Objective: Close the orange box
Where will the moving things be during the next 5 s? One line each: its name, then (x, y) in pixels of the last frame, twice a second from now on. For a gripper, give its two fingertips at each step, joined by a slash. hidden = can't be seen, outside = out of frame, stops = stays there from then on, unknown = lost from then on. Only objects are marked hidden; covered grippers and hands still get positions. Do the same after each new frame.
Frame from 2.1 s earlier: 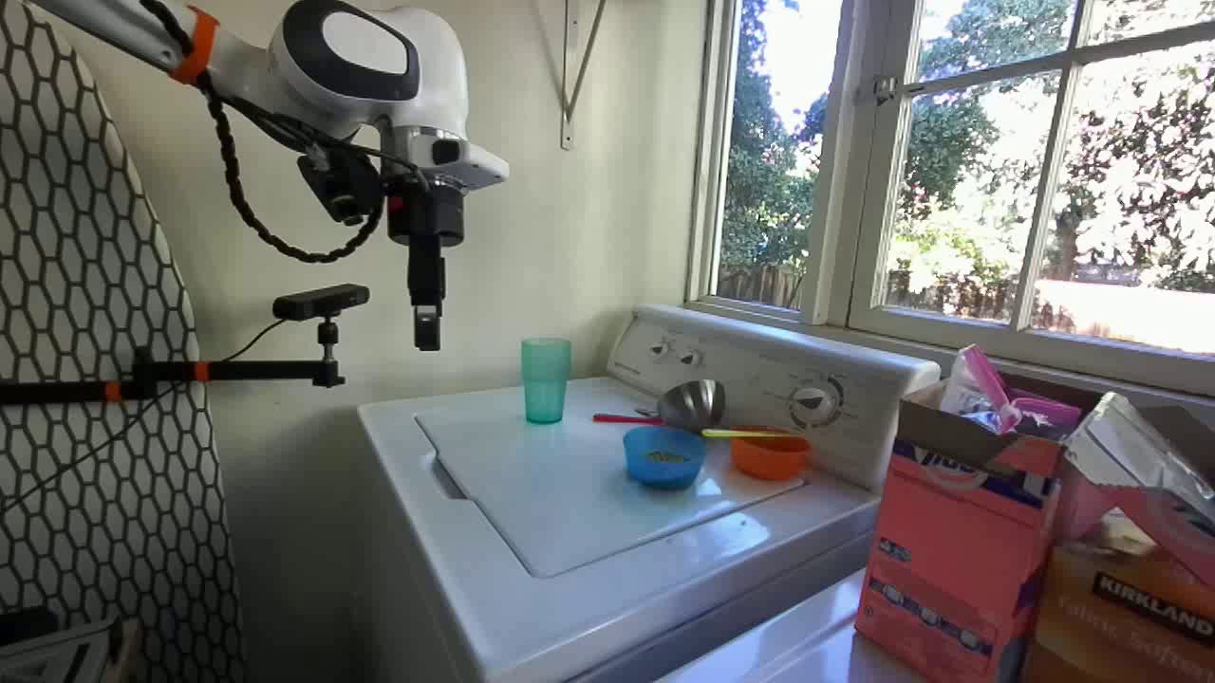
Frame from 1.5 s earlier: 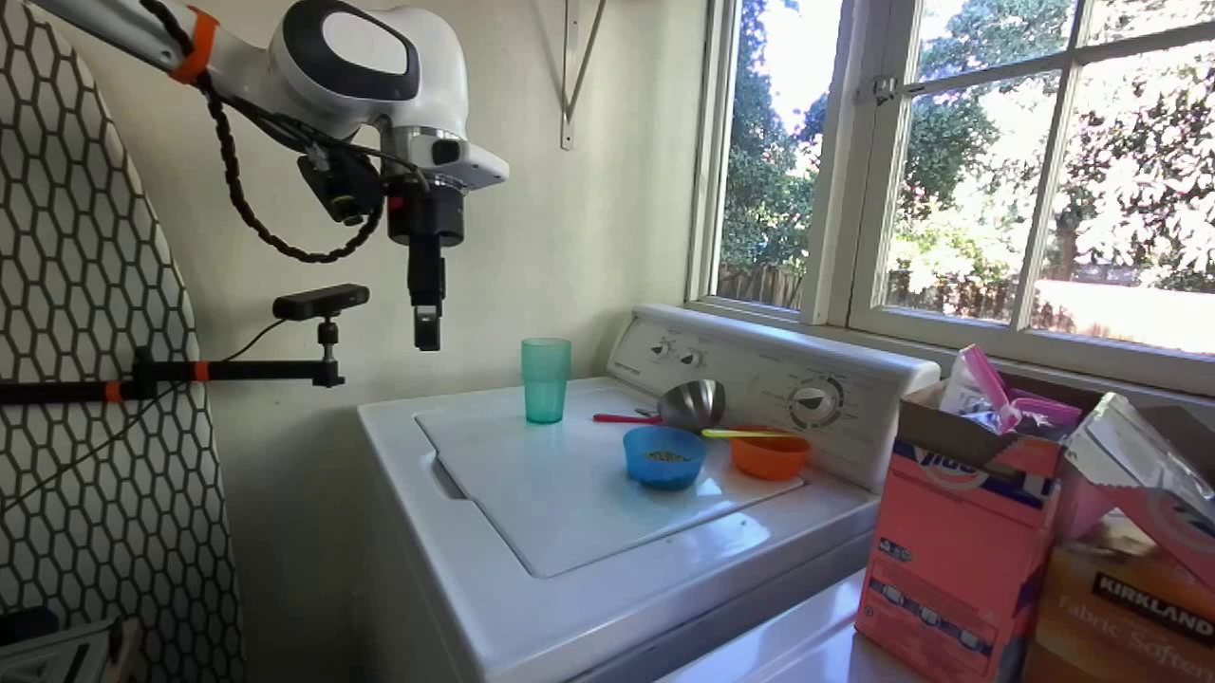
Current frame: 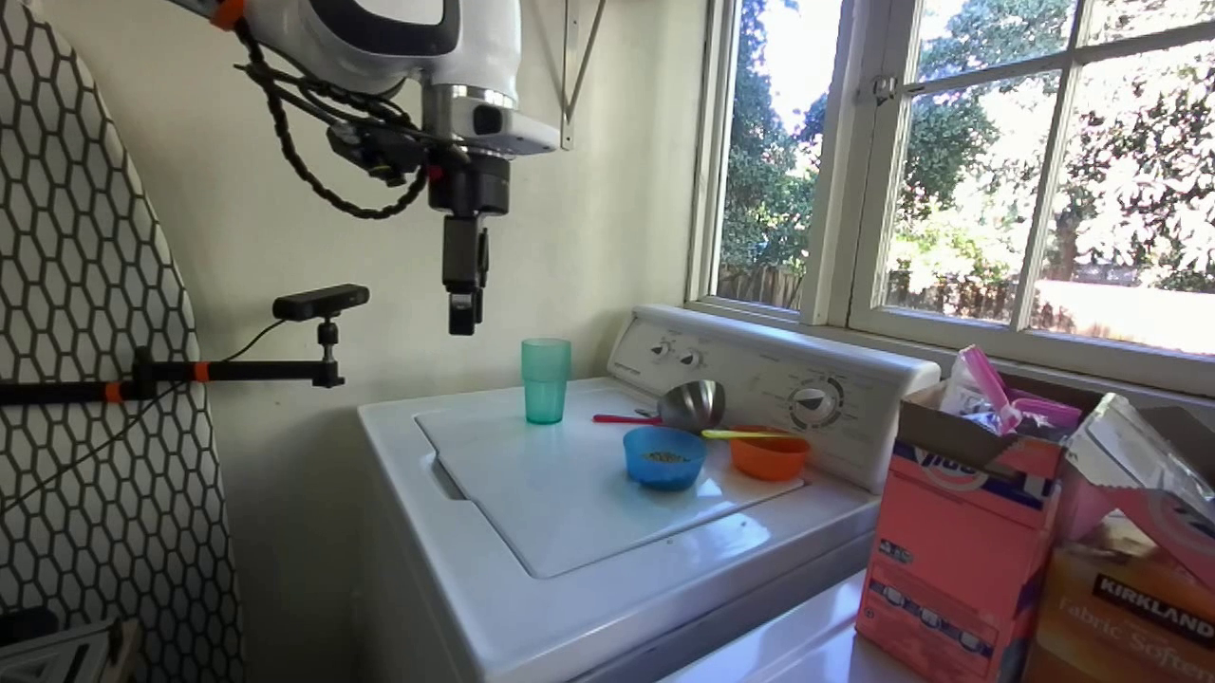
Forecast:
gripper: (463, 334)/(471, 324) (563, 343)/(584, 314) (590, 332)/(621, 301) (706, 351)/(758, 305) (837, 378)/(916, 323) (895, 379)/(997, 322) (994, 479)/(1082, 400) (1078, 585)/(1175, 498) (1087, 573)/(1175, 480) (1080, 597)/(1171, 503) (1071, 562)/(1163, 473)

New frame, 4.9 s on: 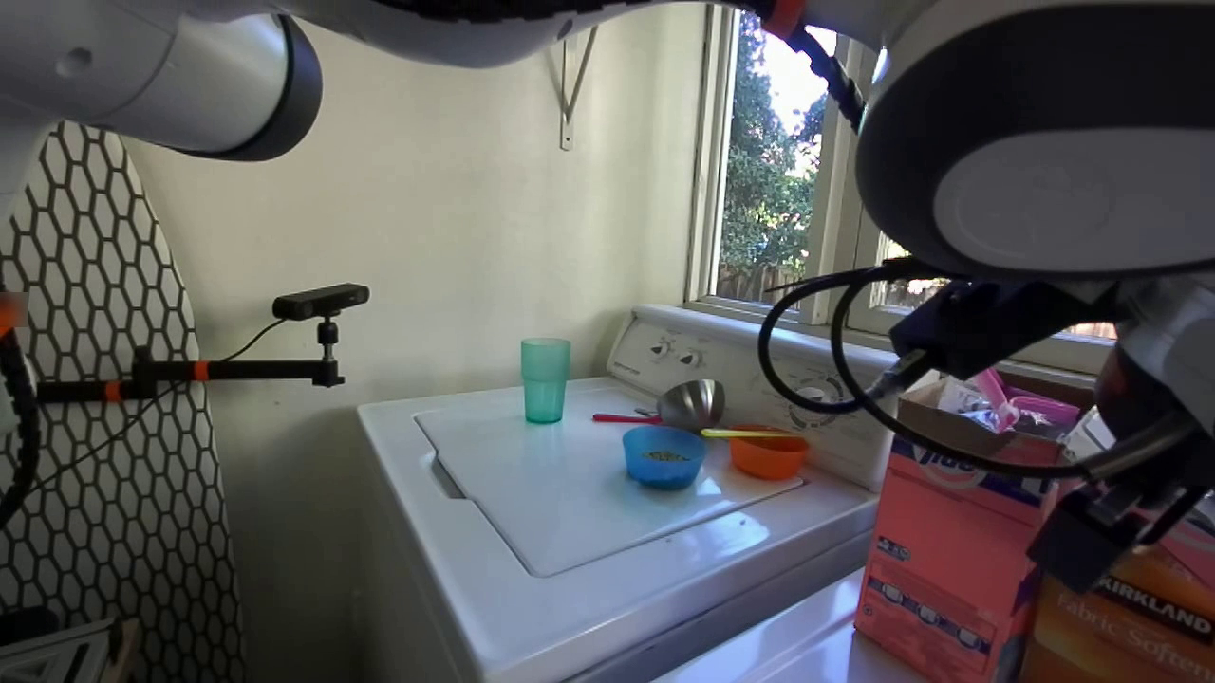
gripper: (1074, 574)/(1165, 483) (1102, 533)/(1207, 445) (1175, 556)/outside outside outside (1101, 329)/(1144, 197) (1064, 381)/(1088, 252) (1060, 508)/(1105, 393) (1088, 510)/(1156, 402) (1139, 555)/outside outside

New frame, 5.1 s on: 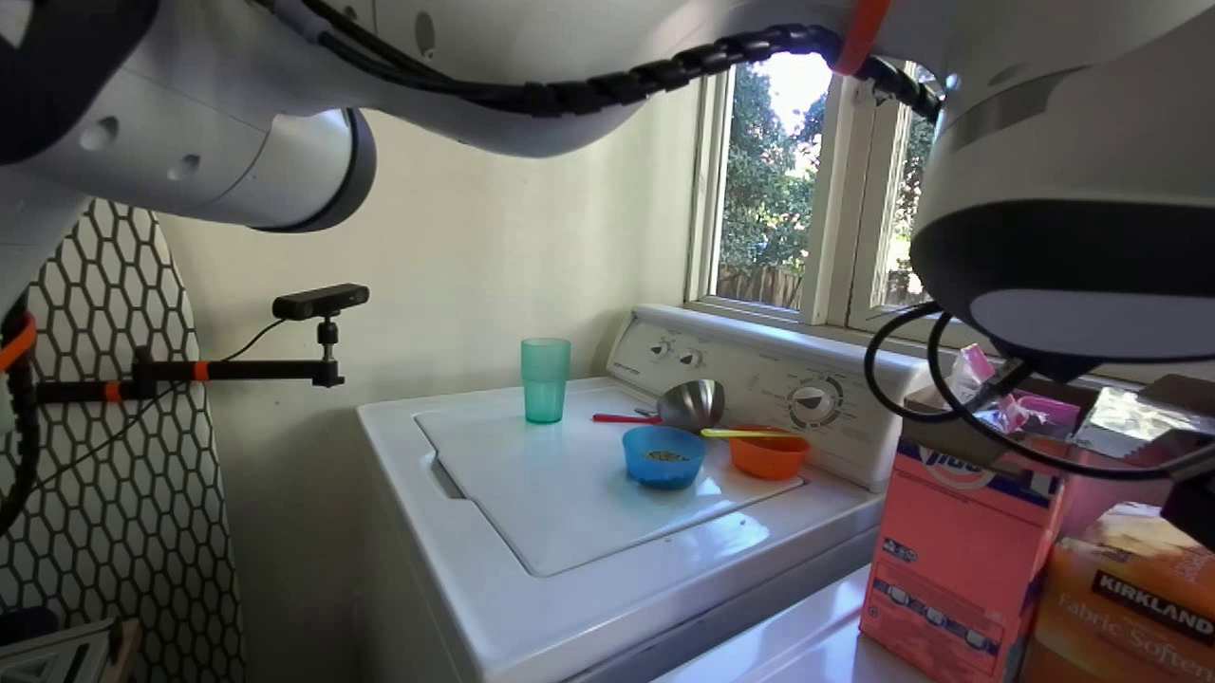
gripper: outside outside (1142, 381)/outside (1107, 417)/(1168, 303) (1097, 571)/(1181, 480) (1178, 561)/outside (1212, 533)/outside (1194, 429)/outside (1130, 370)/(1176, 249) (1040, 382)/(1071, 278) (990, 415)/(1004, 325)

